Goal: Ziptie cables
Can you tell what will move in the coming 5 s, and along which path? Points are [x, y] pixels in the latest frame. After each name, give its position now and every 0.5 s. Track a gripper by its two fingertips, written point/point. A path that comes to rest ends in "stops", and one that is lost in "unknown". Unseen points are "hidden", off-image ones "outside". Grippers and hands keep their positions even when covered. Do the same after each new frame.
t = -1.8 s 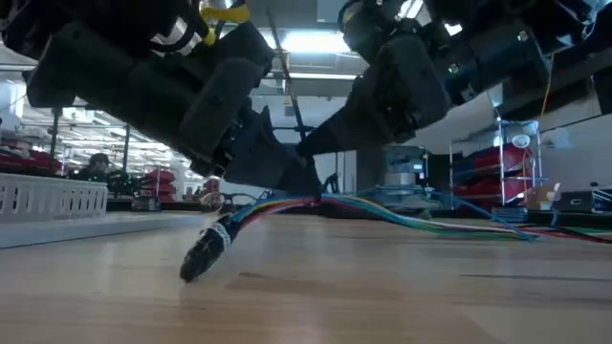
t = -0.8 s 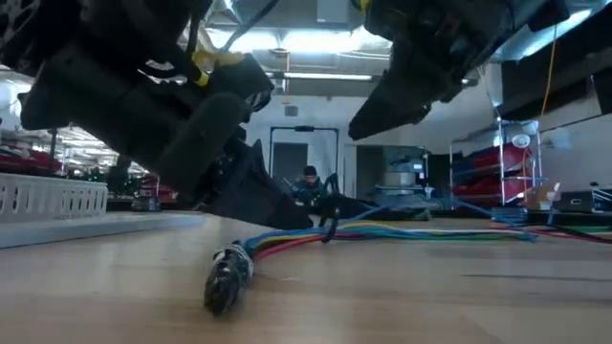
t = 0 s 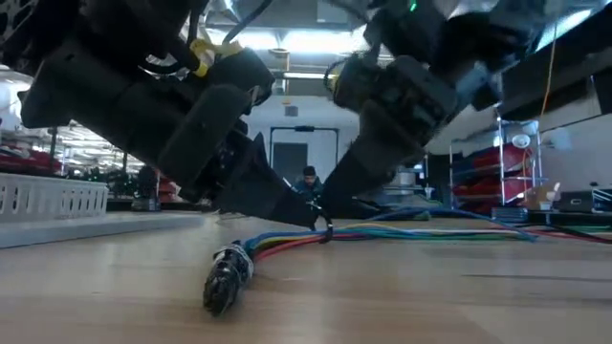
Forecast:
multicolored cable bundle: [378, 232] [378, 232] [378, 232] [387, 204] [385, 197] [381, 198] [378, 200] [372, 209] [365, 220] [354, 224] [353, 208]
black zip tie: [325, 218] [327, 220] [330, 220] [320, 153] [337, 117] [343, 108] [343, 109] [340, 118] [337, 130] [343, 133] [327, 126]
left gripper: [317, 226]/[316, 220] [317, 224]/[316, 219] [311, 232]/[309, 226] [314, 178]/[312, 172] [282, 170]/[275, 167] [304, 161]/[314, 149] [327, 157]/[334, 144] [329, 177]/[333, 166] [326, 201]/[328, 195] [320, 212]/[322, 206] [326, 192]/[329, 186]
right gripper: [321, 210]/[317, 202] [301, 207]/[293, 195] [283, 204]/[279, 196] [283, 149]/[279, 142] [324, 129]/[321, 122] [334, 133]/[331, 125] [337, 140]/[335, 131] [335, 138]/[333, 130] [332, 134]/[330, 127] [338, 134]/[335, 127] [366, 135]/[362, 117]

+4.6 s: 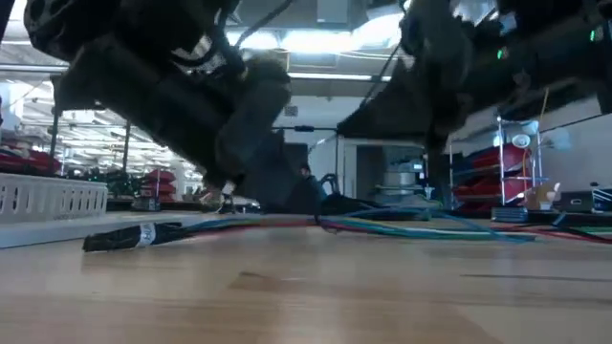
multicolored cable bundle: [352, 225] [354, 204] [345, 214] [336, 224] [331, 230] [348, 204] [352, 203] [351, 205] [351, 206] [352, 206] [357, 203]
black zip tie: [344, 134] [322, 124] [334, 133] [345, 143] [331, 134] [334, 117] [318, 113] [324, 124] [329, 120] [329, 117] [343, 124]
left gripper: [318, 213]/[320, 207] [328, 187]/[331, 181] [320, 203]/[322, 196] [311, 218]/[313, 212] [305, 228]/[307, 223] [327, 190]/[331, 183] [333, 189]/[338, 182] [330, 191]/[335, 184] [329, 193]/[334, 185] [329, 193]/[334, 185] [334, 187]/[338, 179]
right gripper: [339, 134]/[337, 127] [373, 136]/[368, 115] [374, 119]/[370, 103] [374, 102]/[371, 92] [389, 72]/[386, 66] [390, 145]/[381, 127] [338, 156]/[319, 141] [431, 137]/[423, 124] [394, 148]/[384, 129] [337, 167]/[322, 151] [331, 158]/[326, 149]

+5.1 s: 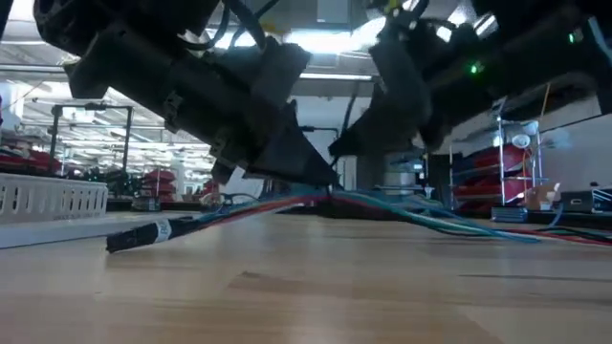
multicolored cable bundle: [358, 202] [310, 224] [320, 207] [331, 201] [338, 201] [340, 210] [328, 217] [316, 229] [314, 232] [303, 222] [313, 151]
black zip tie: [346, 126] [335, 147] [329, 127] [332, 121] [344, 121] [371, 119] [348, 127] [334, 131] [333, 141] [322, 148] [284, 67]
left gripper: [335, 185]/[338, 178] [311, 216]/[314, 209] [319, 198]/[323, 191] [324, 191]/[327, 183] [328, 193]/[332, 186] [330, 207]/[334, 199] [343, 161]/[354, 138] [280, 167]/[298, 161] [312, 219]/[325, 210] [319, 230]/[330, 219] [284, 132]/[297, 127]
right gripper: [332, 155]/[329, 148] [387, 115]/[382, 106] [370, 150]/[360, 133] [318, 173]/[308, 157] [331, 151]/[327, 144] [369, 113]/[365, 106] [410, 78]/[406, 72] [434, 79]/[429, 73] [418, 124]/[414, 116] [415, 156]/[410, 148] [415, 155]/[411, 147]

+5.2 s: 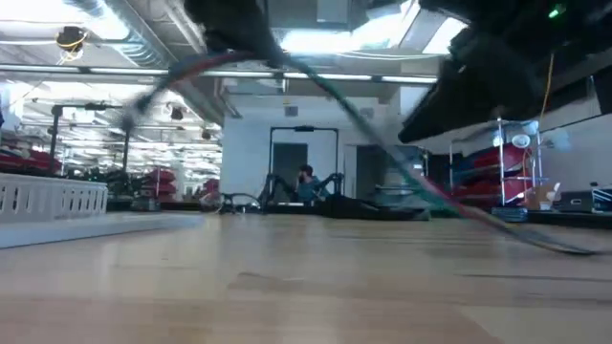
multicolored cable bundle: [339, 99] [186, 91] [115, 124] [43, 162] [27, 193] [19, 200] [14, 201] stops
black zip tie: [268, 24] [172, 43] [98, 67] [24, 115] [8, 75] hidden hidden hidden hidden [6, 33] hidden
white slotted cable duct: [33, 199] [33, 199] [33, 199] [33, 199] [29, 199] [24, 199] [19, 200] [19, 200] [19, 200] [18, 200] [14, 200]
left gripper: [273, 63]/[284, 59] [176, 67]/[185, 65] [99, 98]/[108, 97] [14, 127]/[23, 125] outside outside outside outside outside outside outside
right gripper: [404, 142]/[399, 136] [417, 189]/[413, 183] [391, 193]/[387, 187] [392, 203]/[387, 196] [390, 199]/[385, 193] [385, 195]/[381, 189] [381, 191]/[377, 185] [379, 189]/[375, 183] [379, 189]/[375, 182] [374, 184]/[369, 176] [370, 183]/[364, 171]

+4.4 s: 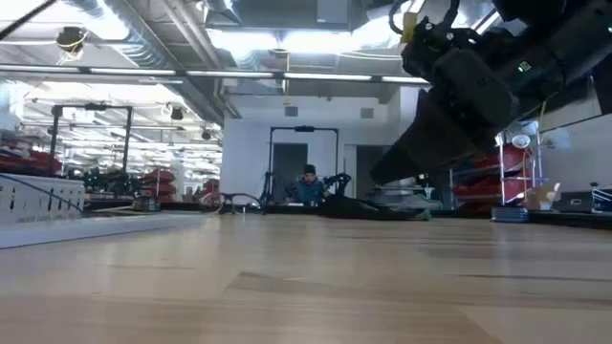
black zip tie: [6, 33] hidden hidden hidden [42, 50] [28, 39] [63, 60] [65, 73] [67, 86] [64, 91] [54, 82]
white slotted cable duct: [19, 200] [15, 200] [10, 200] stops
right gripper: [375, 184]/[370, 177] [371, 183]/[365, 172] [367, 181]/[359, 168] stops

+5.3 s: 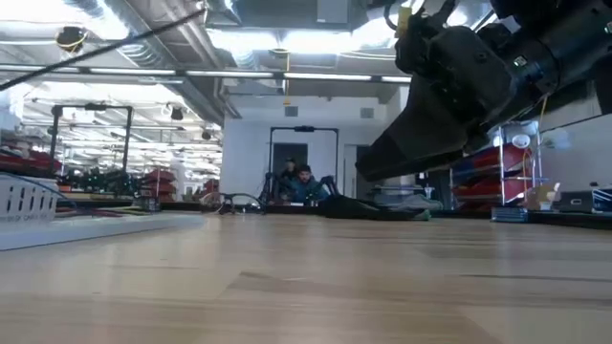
multicolored cable bundle: [11, 203] [11, 203] [11, 203] [16, 199] [38, 135] [116, 141] [207, 168] [225, 181] [225, 191] [225, 201] [225, 201]
black zip tie: [57, 66] [40, 55] [40, 55] hidden hidden hidden [184, 115] [188, 116] [194, 118] [200, 119] [206, 124]
white slotted cable duct: [9, 200] [9, 200] [9, 200] [13, 197] [30, 125] [89, 135] [158, 169] [173, 184] [175, 194] [176, 204] [176, 204]
long white duct cover: [86, 229] [86, 229] [86, 229] [86, 229] [182, 247] [211, 253] [219, 255] stops
left gripper: outside outside outside outside outside outside [186, 177]/[198, 174] [206, 166]/[216, 162] [231, 153]/[239, 148] [255, 140]/[261, 134] [270, 138]/[275, 130]
right gripper: [366, 182]/[356, 165] [368, 183]/[358, 167] [368, 183]/[358, 167] [369, 184]/[358, 167] [365, 146]/[359, 124] [397, 124]/[393, 107] [439, 107]/[434, 99] [430, 108]/[425, 102] [408, 113]/[403, 107] [385, 118]/[382, 113] [377, 109]/[373, 103]

